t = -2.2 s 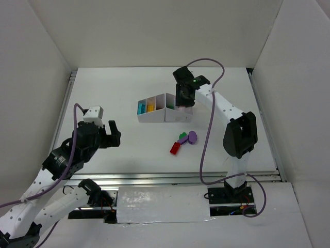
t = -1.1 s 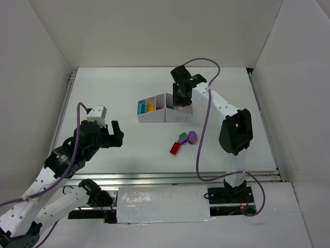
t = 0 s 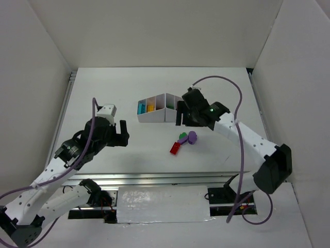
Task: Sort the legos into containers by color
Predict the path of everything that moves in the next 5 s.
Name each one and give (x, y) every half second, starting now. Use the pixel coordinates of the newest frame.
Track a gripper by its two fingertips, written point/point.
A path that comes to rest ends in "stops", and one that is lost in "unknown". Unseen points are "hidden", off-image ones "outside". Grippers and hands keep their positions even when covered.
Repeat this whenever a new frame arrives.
red rectangular lego brick: (175, 148) (175, 148) (174, 149) (166, 151) (180, 106) hidden hidden (180, 110) stops
robot's right gripper: (177, 123)/(191, 124) (169, 146)/(182, 147) (169, 148)/(177, 148) (162, 148)/(168, 149) (177, 103)/(183, 103) (178, 105)/(184, 105) (177, 102)/(185, 102) (177, 103)/(187, 103) (174, 127)/(191, 131) (175, 132)/(188, 142) (179, 136)/(185, 141)

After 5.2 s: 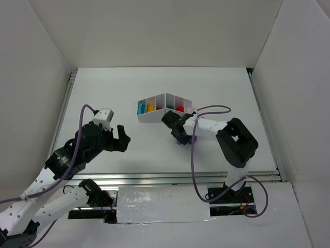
green lego brick: hidden hidden (145, 149) hidden (146, 149) (149, 152) (148, 157) (148, 158) (149, 158) (148, 158) (140, 154)
purple scalloped lego piece: (182, 141) hidden hidden (151, 147) (151, 147) (153, 150) (153, 158) (154, 160) (154, 160) (158, 155) (175, 129)
robot's left gripper: (112, 134)/(130, 138) (115, 136)/(132, 139) (131, 142)/(144, 141) (144, 144)/(148, 144) (145, 144)/(149, 144) (149, 146)/(151, 149) (150, 150)/(150, 155) (151, 151)/(150, 157) (151, 152)/(151, 158) (151, 153)/(150, 159) (139, 139)/(143, 144)
robot's right gripper: (179, 136)/(185, 141) (155, 147)/(163, 148) (144, 153)/(152, 148) (143, 153)/(150, 146) (139, 154)/(152, 143) (157, 159)/(162, 144) (155, 167)/(156, 156) (153, 160)/(155, 151) (152, 159)/(152, 156) (158, 157)/(158, 152) (172, 121)/(178, 120)

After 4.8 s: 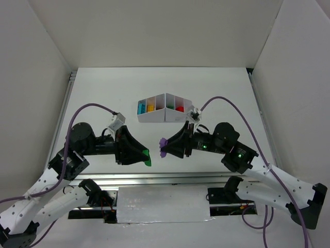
green lego brick: (147, 158) (131, 149) (128, 150) (129, 150) (129, 150) (131, 148) (149, 135) (153, 136) (157, 136) stops
purple scalloped lego piece: (163, 148) (190, 107) (190, 101) (189, 104) (188, 109) (188, 110) hidden hidden (188, 110) hidden hidden
robot's left gripper: (148, 151)/(149, 157) (129, 142)/(134, 146) (127, 144)/(132, 148) (127, 144)/(132, 149) (128, 144)/(132, 149) (128, 142)/(133, 147) (151, 128)/(153, 132) (157, 128)/(158, 132) (158, 130)/(159, 134) (159, 130)/(160, 134) (154, 120)/(161, 127)
robot's right gripper: (161, 146)/(163, 142) (189, 100)/(196, 102) (189, 97)/(195, 97) (187, 100)/(193, 101) (186, 102)/(194, 102) (178, 110)/(190, 110) (161, 135)/(164, 128) (159, 145)/(156, 137) (159, 142)/(157, 135) stops

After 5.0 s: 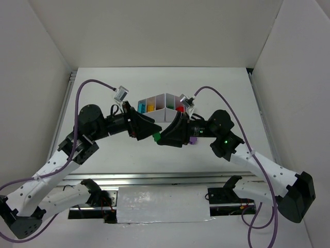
green lego brick: (157, 137) (175, 106) (181, 99) (188, 86) (181, 90) (175, 93) (171, 95) (170, 97) (169, 101) (170, 107) (170, 107)
robot's left gripper: (154, 120)/(161, 126) (105, 111)/(123, 106) (108, 91)/(125, 86) (106, 107)/(123, 101) (105, 98)/(121, 91) (103, 95)/(118, 88) (104, 100)/(119, 93) (104, 98)/(119, 92) (101, 98)/(117, 92) (102, 98)/(118, 91) (99, 93)/(115, 87)
robot's right gripper: (157, 141)/(157, 137) (173, 109)/(178, 109) (179, 102)/(184, 103) (187, 88)/(192, 90) (179, 89)/(183, 92) (171, 94)/(175, 97) (169, 96)/(174, 99) (167, 97)/(172, 100) (167, 97)/(173, 100) (170, 99)/(175, 101) (179, 97)/(193, 102)

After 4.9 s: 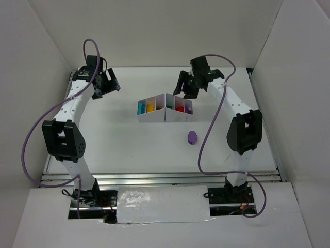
purple oval lego brick: (192, 137) (192, 137) (192, 137) (192, 137) (175, 123) (158, 108) (156, 105) (156, 102) (158, 100) (159, 99) (160, 97)
robot's left gripper: (101, 96)/(117, 90) (96, 95)/(112, 88) (97, 101)/(113, 95) (97, 102)/(113, 96) (100, 93)/(117, 87) (146, 93)/(151, 88) (152, 93)/(152, 90) (157, 95)/(155, 92) stops
robot's right gripper: (174, 94)/(184, 98) (191, 124)/(205, 127) (187, 131)/(198, 132) (189, 137)/(197, 138) (177, 127)/(185, 128) (157, 107)/(159, 108) (157, 102)/(156, 103) (156, 100)/(157, 101) (159, 97)/(159, 98) (160, 96)/(160, 97) (160, 95)/(160, 96)

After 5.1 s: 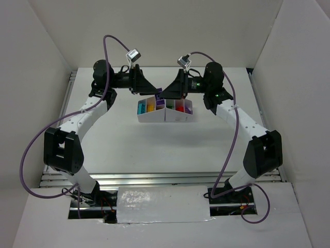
purple oval lego brick: (160, 97) (160, 99) (159, 100) (155, 98) hidden hidden (153, 98) (164, 97) (181, 103) (189, 106) (191, 106)
robot's left gripper: (159, 93)/(158, 91) (159, 92)/(158, 91) (159, 92)/(159, 90) (153, 88)/(157, 87) (148, 92)/(153, 91) (150, 92)/(155, 90) (151, 93)/(155, 91) (139, 88)/(149, 83) (111, 89)/(124, 82) (112, 92)/(125, 85) (113, 92)/(126, 85)
robot's right gripper: (160, 94)/(160, 96) (160, 93)/(160, 95) (160, 92)/(164, 95) (161, 91)/(173, 89) (153, 94)/(168, 90) (149, 99)/(163, 95) (151, 98)/(156, 97) (153, 101)/(159, 100) (182, 102)/(188, 103) (187, 108)/(193, 108) (188, 107)/(194, 108)

